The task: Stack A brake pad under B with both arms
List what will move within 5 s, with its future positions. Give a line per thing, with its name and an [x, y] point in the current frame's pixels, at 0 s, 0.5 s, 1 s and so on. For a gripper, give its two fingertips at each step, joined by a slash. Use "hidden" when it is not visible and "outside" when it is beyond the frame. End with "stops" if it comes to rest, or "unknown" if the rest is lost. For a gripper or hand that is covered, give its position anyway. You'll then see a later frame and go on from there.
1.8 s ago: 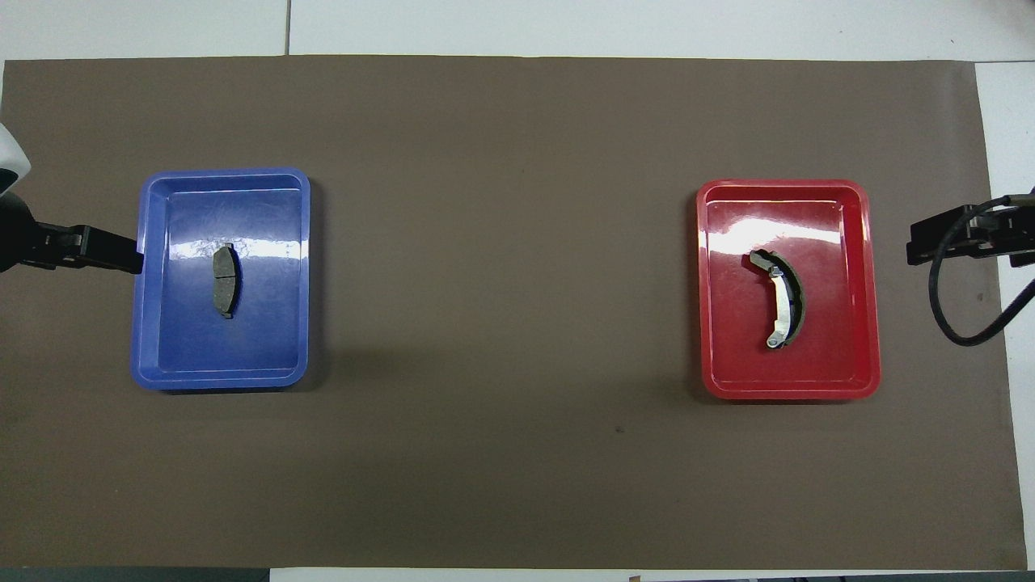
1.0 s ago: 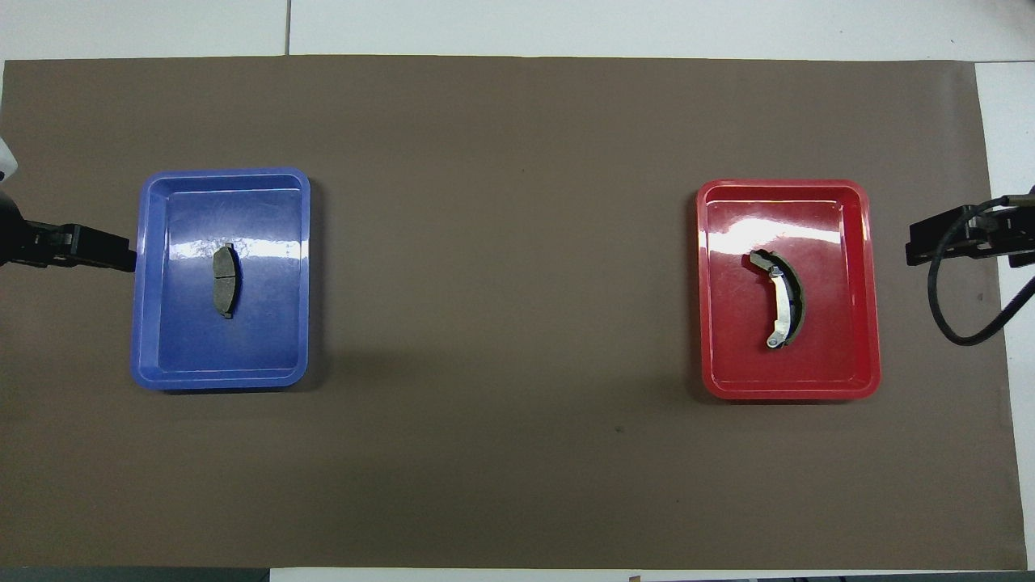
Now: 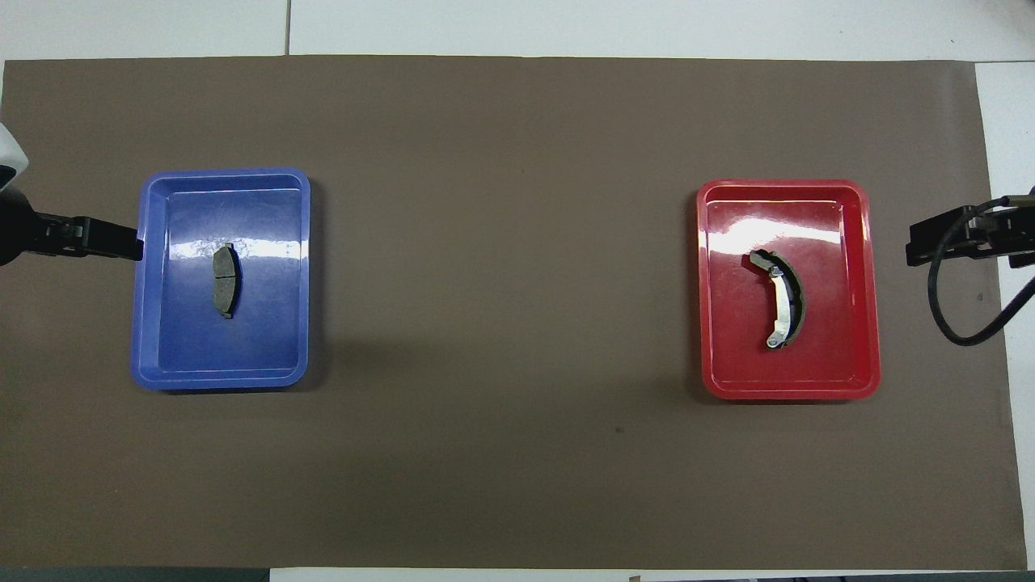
small dark grey brake pad: [225, 281] [225, 281] [225, 281] [225, 281] [225, 281] [225, 281] [228, 253] [325, 261] [432, 291] [487, 307] [502, 311]
curved silver and black brake shoe: [779, 299] [779, 299] [779, 299] [779, 299] [779, 299] [779, 299] [779, 299] [783, 294] [798, 273] [792, 245] [735, 238]
robot's left gripper: [125, 247]/[42, 244] [177, 242]/[106, 240] [229, 259]/[169, 257] [244, 270]/[189, 269] [250, 277]/[197, 276] [236, 277]/[206, 277] [216, 252]/[190, 252] [336, 248]/[311, 244] [438, 284]/[413, 282] [503, 299]/[480, 299] [516, 298]/[478, 299]
robot's right gripper: [1014, 255]/[917, 253] [1017, 255]/[920, 253] [1008, 252]/[913, 250] [887, 271]/[817, 273] [833, 283]/[775, 289] [824, 289]/[769, 296] [816, 291]/[768, 297] [799, 291]/[774, 294] [817, 263]/[790, 267] [831, 237]/[803, 242] [744, 232]/[715, 234]

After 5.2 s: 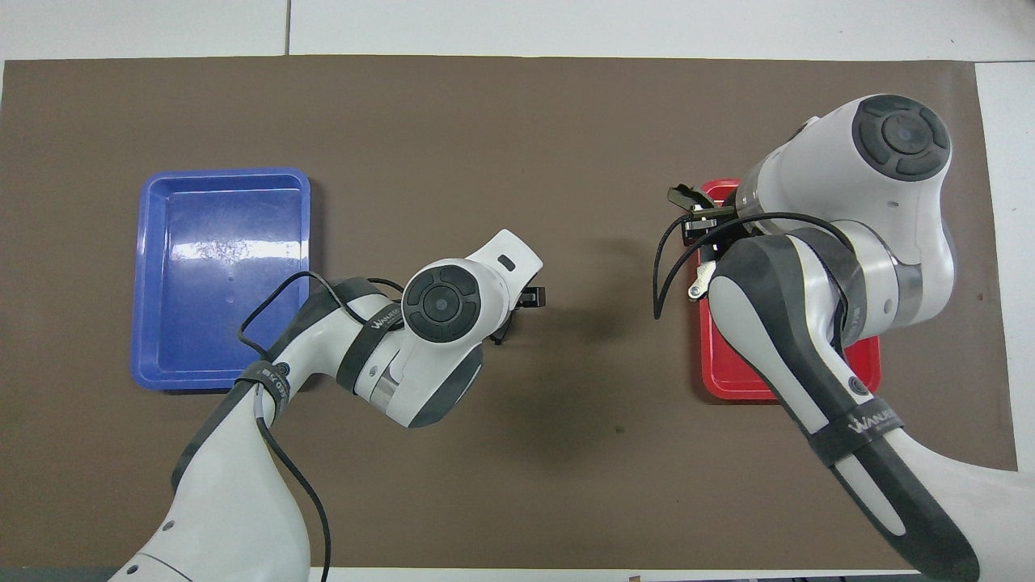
curved silver and black brake shoe: [702, 241] [627, 262] [528, 296] [506, 302] stops
robot's left gripper: [520, 289]/[466, 292] [411, 253]/[348, 256] [204, 252]/[130, 244] [77, 257]/outside stops
robot's right gripper: [723, 238]/[694, 240] [646, 258]/[618, 254] [535, 302]/[509, 299] [525, 303]/[499, 300] [526, 303]/[500, 300] [525, 303]/[500, 301] [531, 308]/[481, 305] [607, 251]/[543, 244] [775, 207]/[702, 199] [908, 224]/[821, 215] outside/[938, 253]

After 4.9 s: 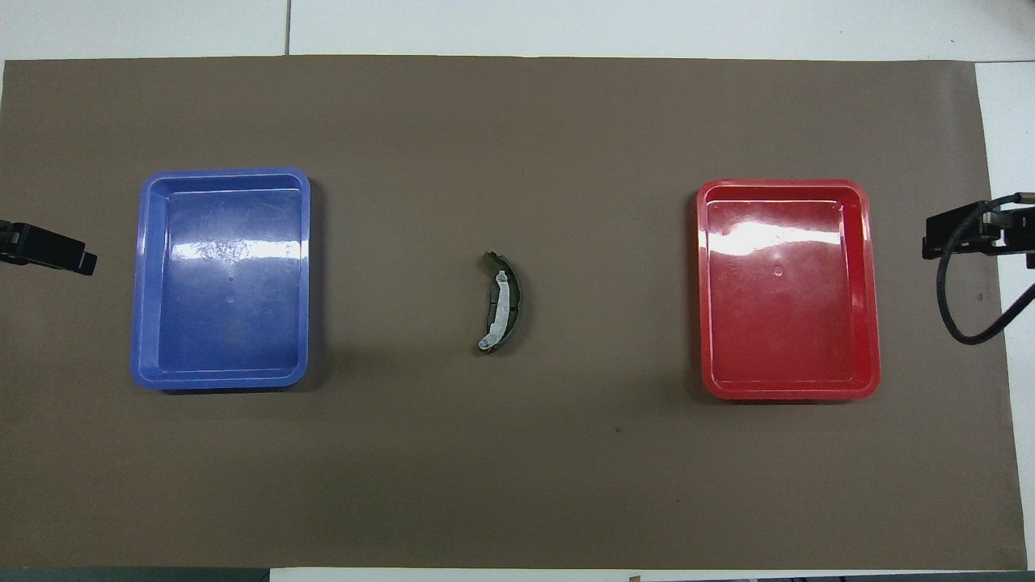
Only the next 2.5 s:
robot's right gripper: [1030, 255]/[932, 246] [1030, 264]/[930, 256] [1030, 262]/[931, 257] [1025, 273]/[926, 269] stops

